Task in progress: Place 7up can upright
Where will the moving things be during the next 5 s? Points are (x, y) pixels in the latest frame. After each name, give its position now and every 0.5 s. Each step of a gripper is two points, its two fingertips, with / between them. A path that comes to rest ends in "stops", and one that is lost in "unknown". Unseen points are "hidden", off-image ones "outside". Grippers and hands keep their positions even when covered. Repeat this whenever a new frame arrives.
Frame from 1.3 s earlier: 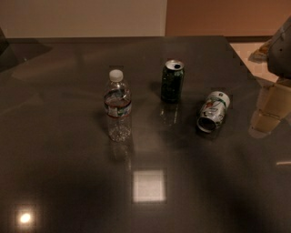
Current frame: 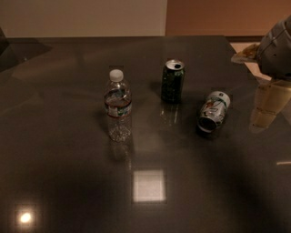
robot gripper: (232, 60)/(254, 132) (215, 65)/(249, 129) (201, 70)/(246, 125) (195, 80)/(249, 128) (187, 90)/(247, 132) (183, 99)/(247, 135) (189, 109)/(237, 134) (196, 115)/(226, 130) (197, 112)/(226, 128) (194, 106)/(220, 127) (190, 102)/(211, 128)

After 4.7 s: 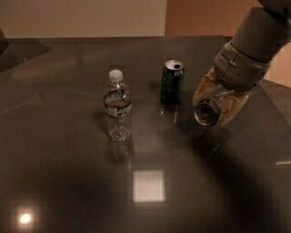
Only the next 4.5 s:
silver 7up can: (214, 110) (207, 113) (199, 118) (192, 123) (186, 129) (181, 135) (178, 139) (176, 140) stops
robot gripper: (193, 104)/(219, 127) (188, 101)/(207, 129) (181, 100)/(195, 131) (178, 100)/(189, 132) (176, 103)/(183, 135) (173, 109)/(179, 140) (174, 113)/(179, 145) (171, 114)/(177, 146) (170, 113)/(175, 144) (172, 102)/(198, 171)

